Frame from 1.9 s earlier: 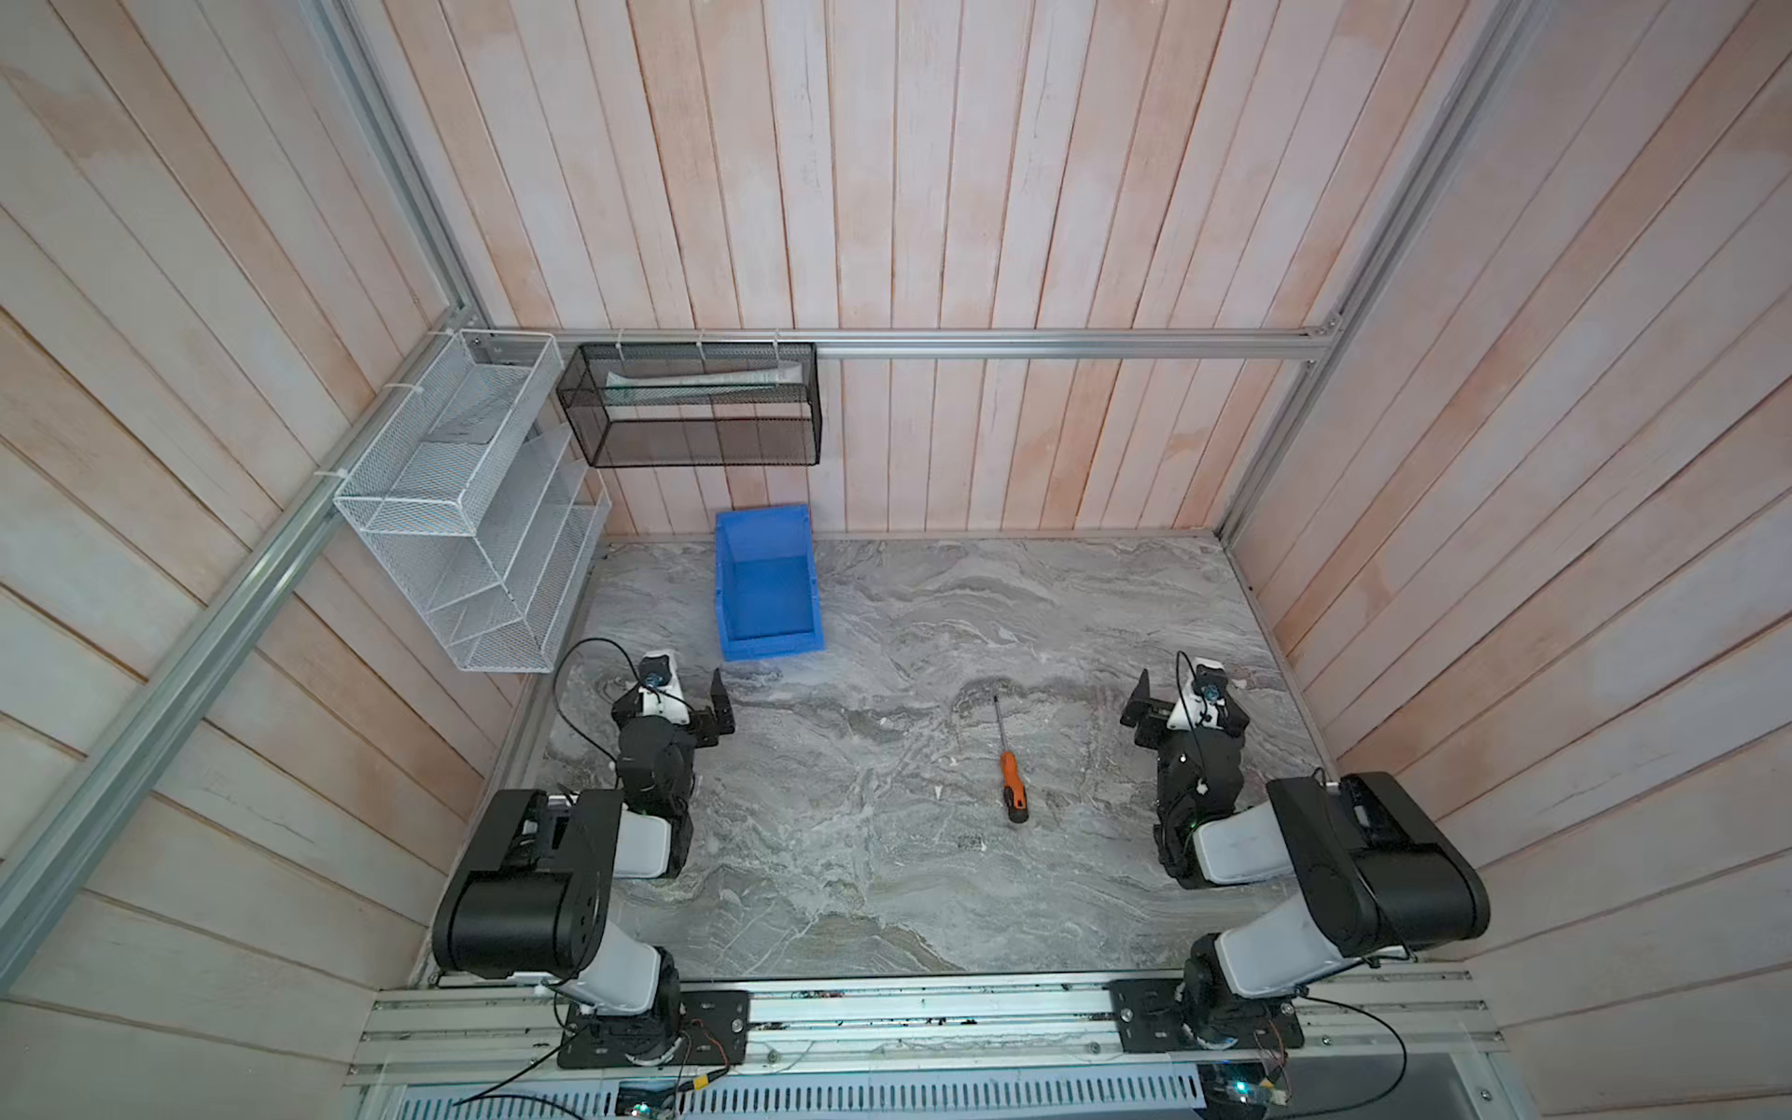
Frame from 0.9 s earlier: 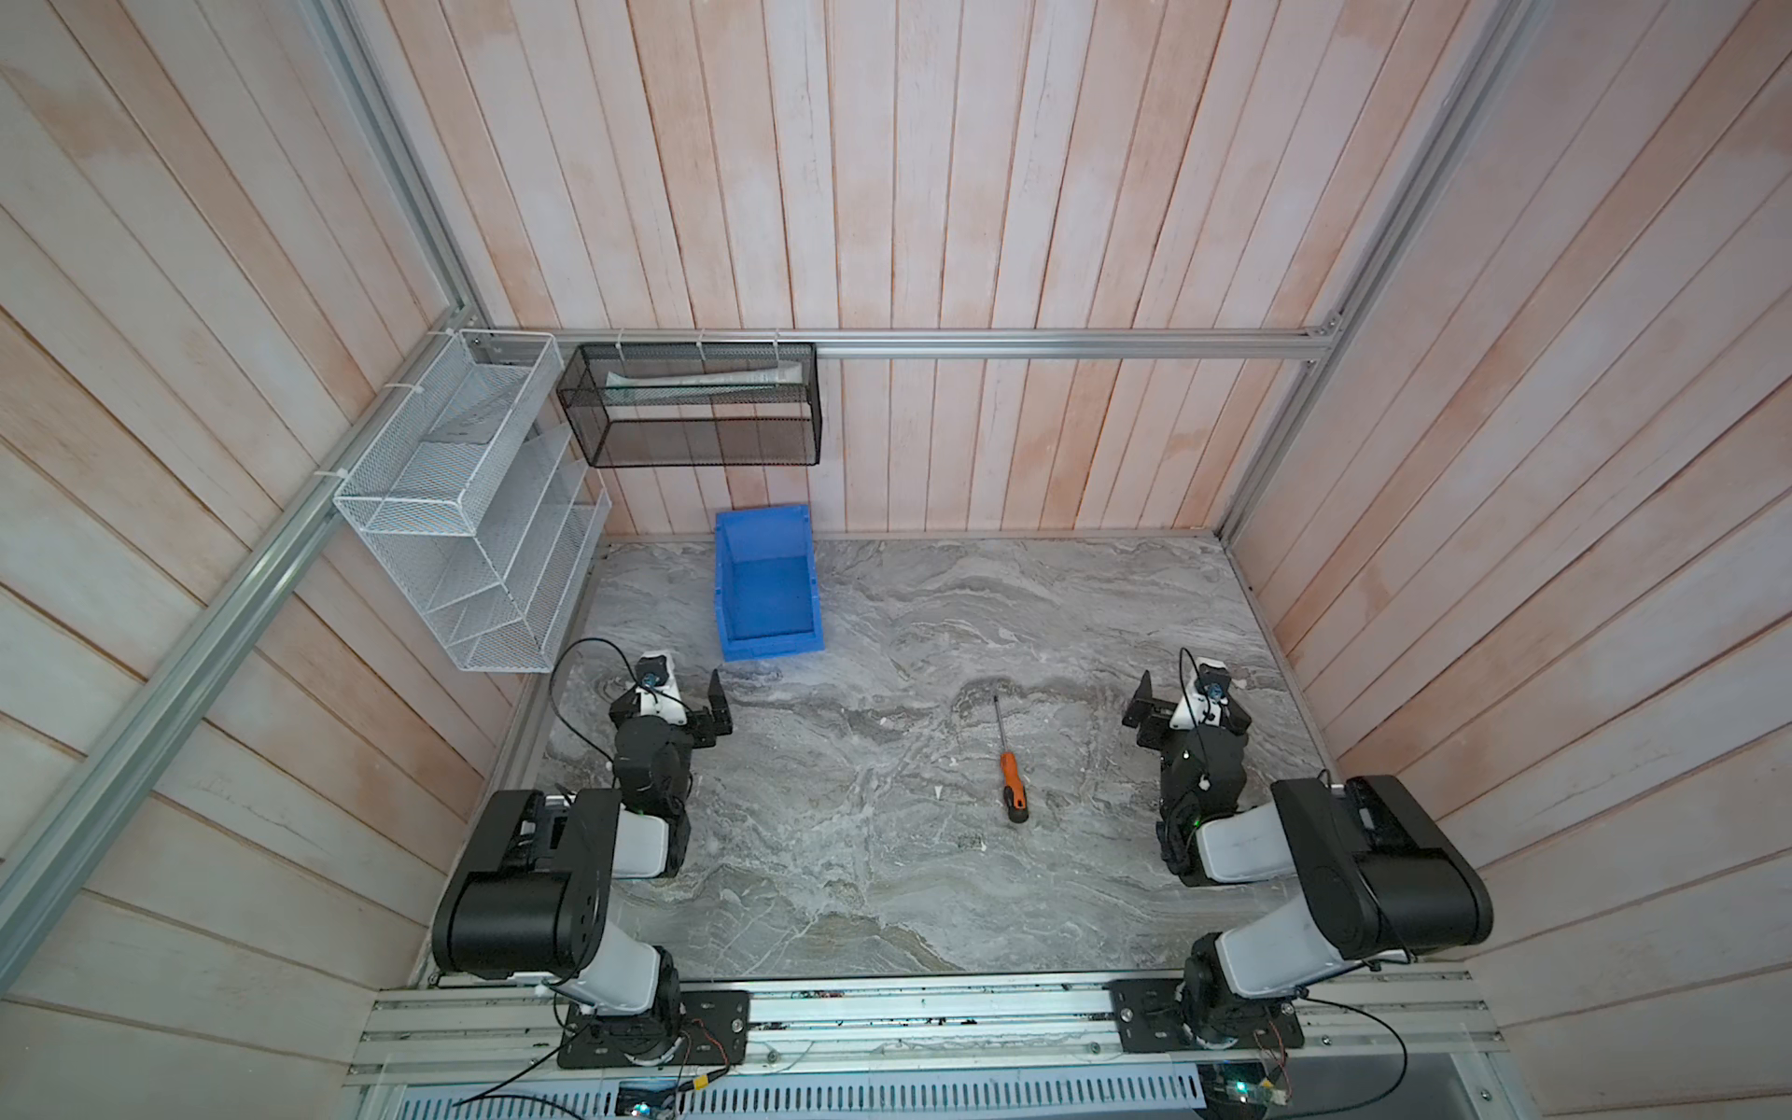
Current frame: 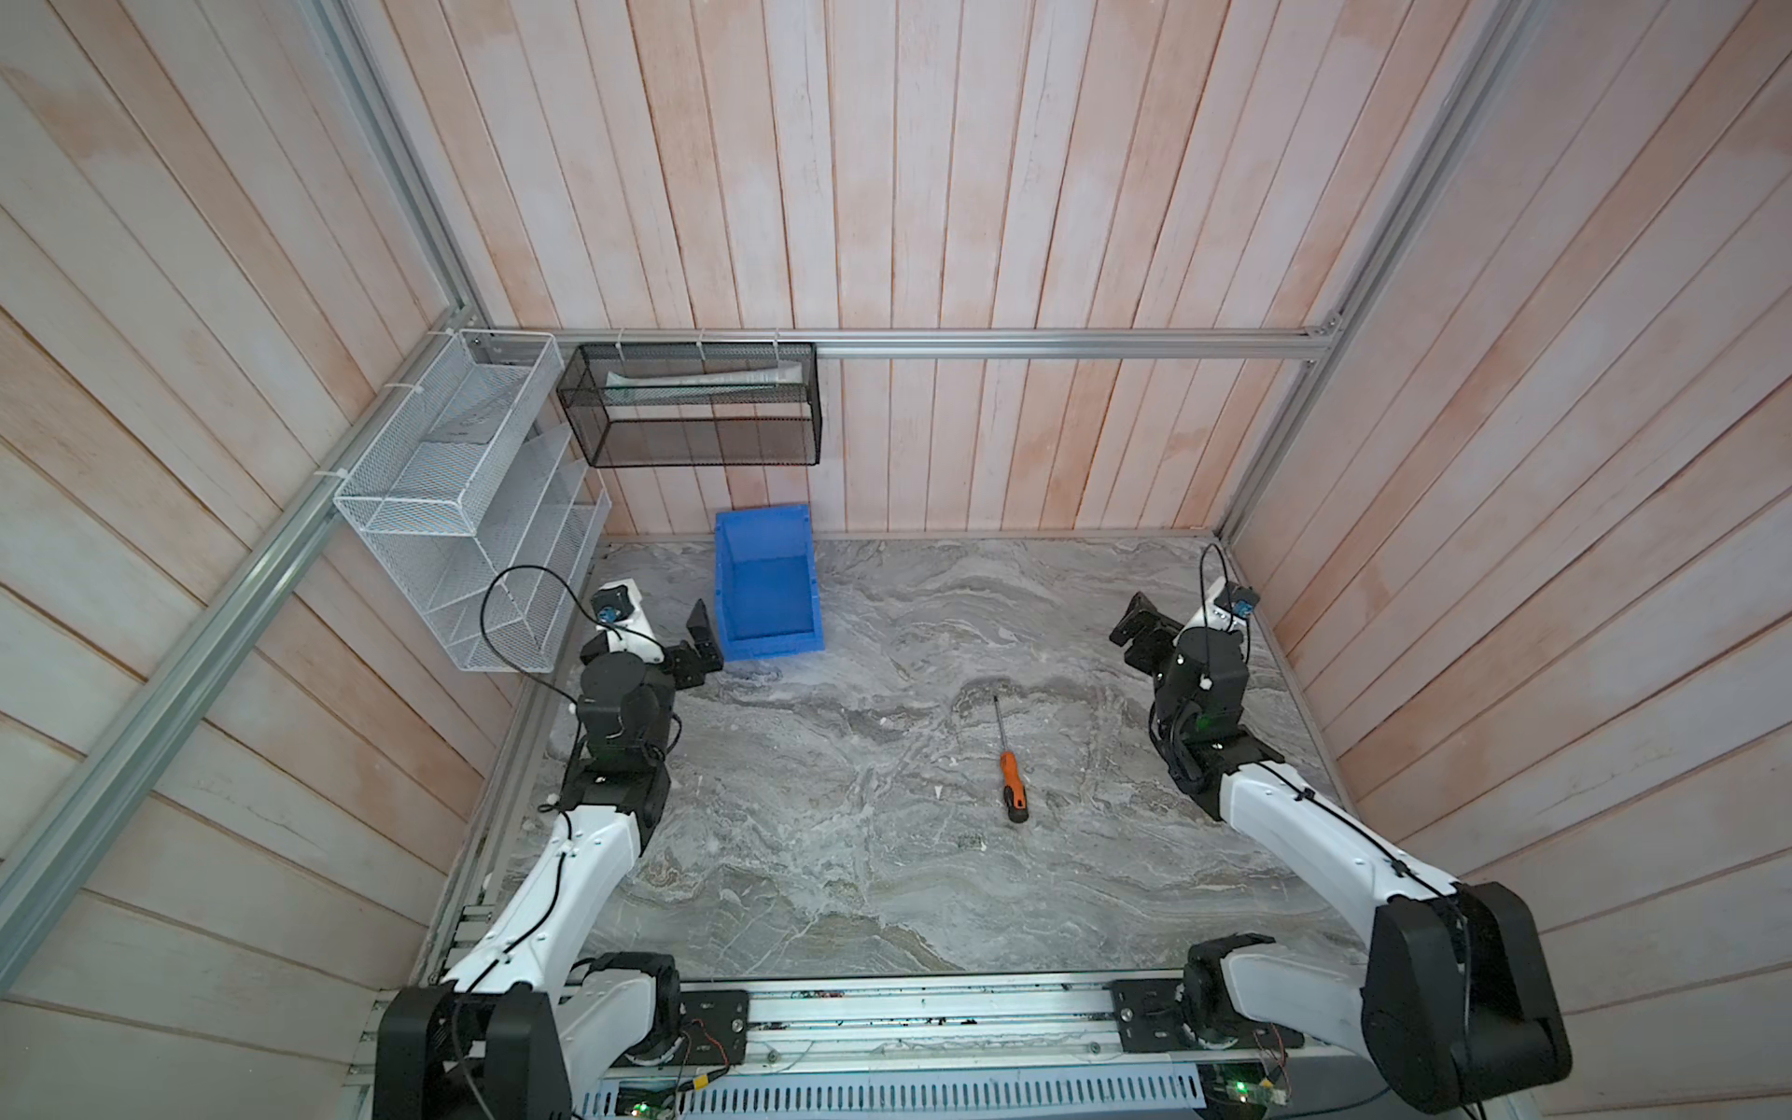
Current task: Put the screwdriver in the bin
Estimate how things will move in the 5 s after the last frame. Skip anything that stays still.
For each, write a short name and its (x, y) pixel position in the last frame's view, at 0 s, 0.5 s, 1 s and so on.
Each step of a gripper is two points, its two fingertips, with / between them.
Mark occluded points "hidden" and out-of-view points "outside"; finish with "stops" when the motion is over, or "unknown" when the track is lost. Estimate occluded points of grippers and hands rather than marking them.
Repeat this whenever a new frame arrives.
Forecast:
left gripper: (622, 605)/(700, 599) (837, 630)/(902, 638) (927, 703)/(952, 717) (1025, 764)/(1047, 806) (1009, 774)/(1037, 808) (1006, 782)/(1028, 801) (979, 773)/(995, 785) (865, 641)/(882, 647) (776, 609)/(793, 612) (772, 589)/(789, 591) (769, 608)/(786, 610)
right gripper: (1137, 591)/(1201, 608) (1064, 619)/(1086, 619) (1081, 608)/(1092, 622) (1112, 613)/(1106, 652) (1120, 619)/(1116, 660) (1116, 622)/(1113, 664) (1101, 622)/(1103, 664) (1016, 619)/(1036, 666) (963, 633)/(992, 680) (925, 654)/(965, 706) (914, 651)/(956, 704)

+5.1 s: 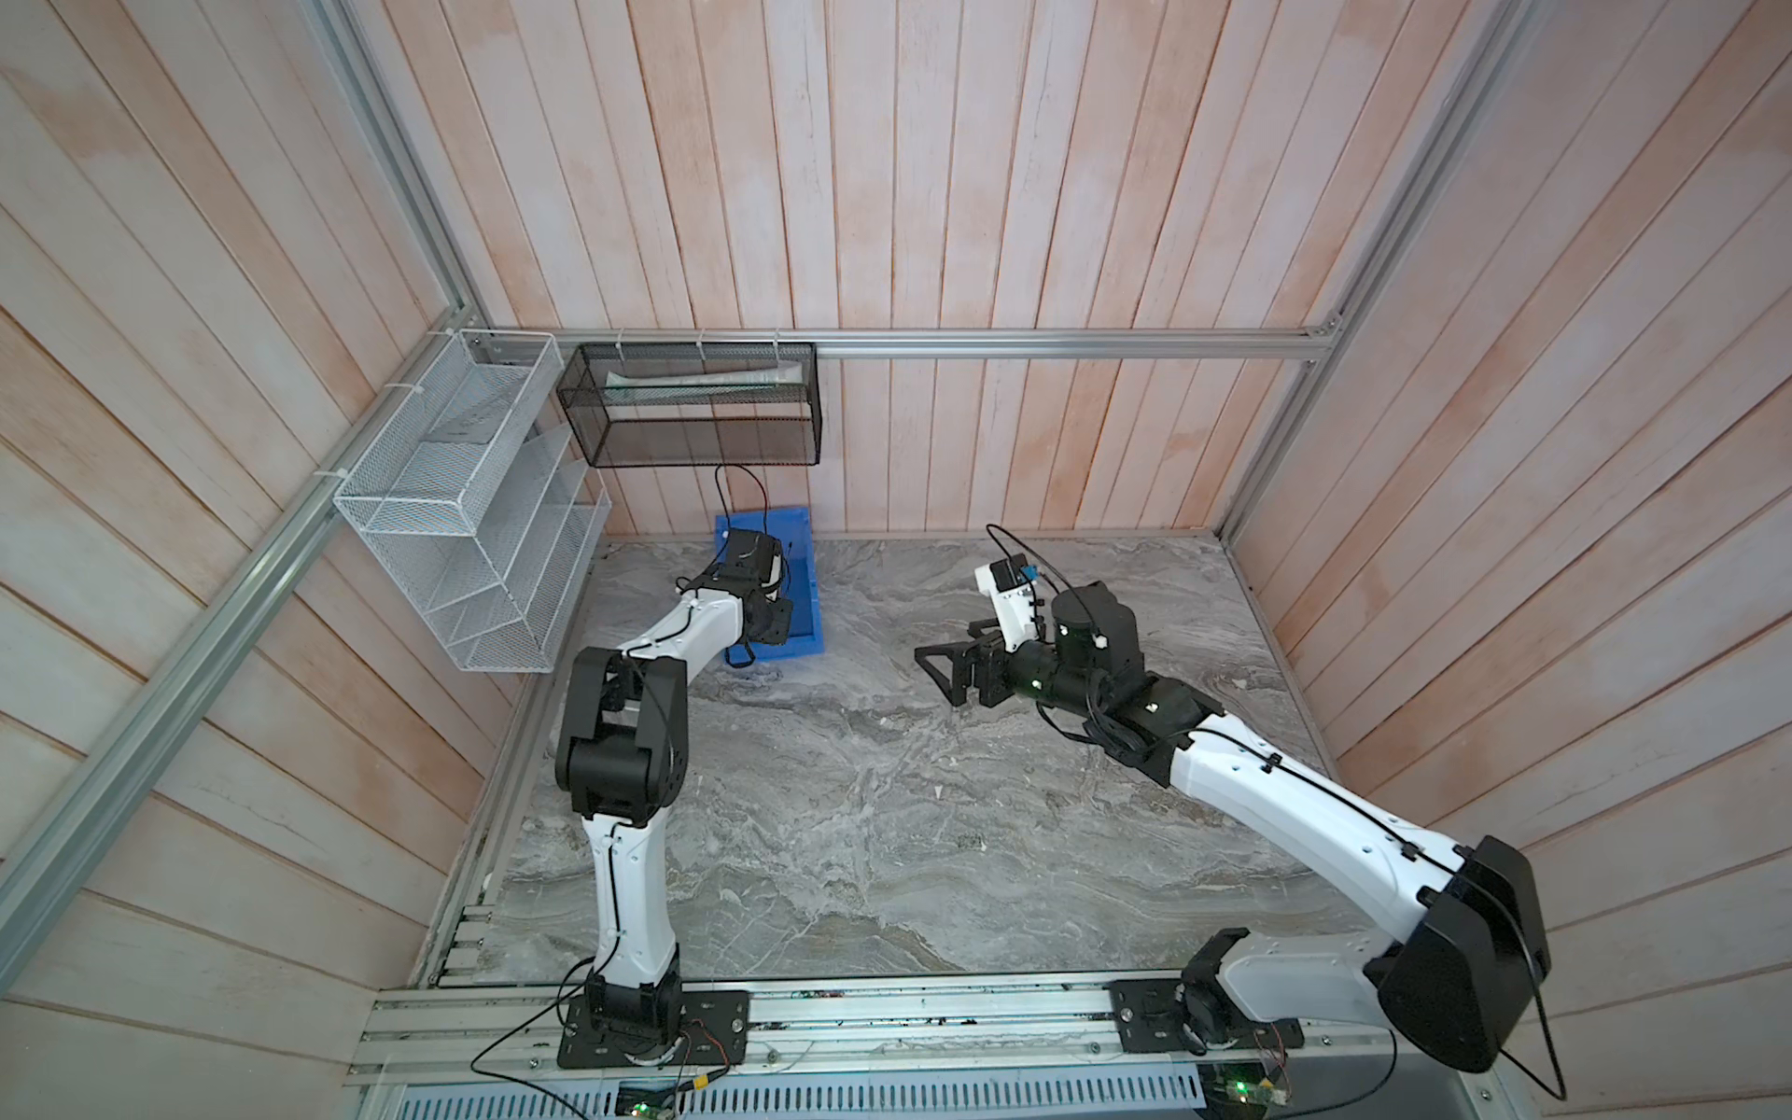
left gripper: (767, 613)/(784, 616) (755, 609)/(785, 612) (740, 598)/(781, 600) (715, 590)/(767, 589) (683, 597)/(747, 590) (627, 669)/(699, 645) (613, 684)/(689, 658) (626, 668)/(703, 656) (632, 664)/(711, 659) stops
right gripper: (913, 650)/(955, 703) (913, 641)/(952, 697) (938, 637)/(969, 690) (996, 625)/(1005, 680) (1055, 624)/(1056, 675) (1121, 664)/(1170, 693) (1155, 680)/(1224, 705) (1154, 682)/(1226, 705) stops

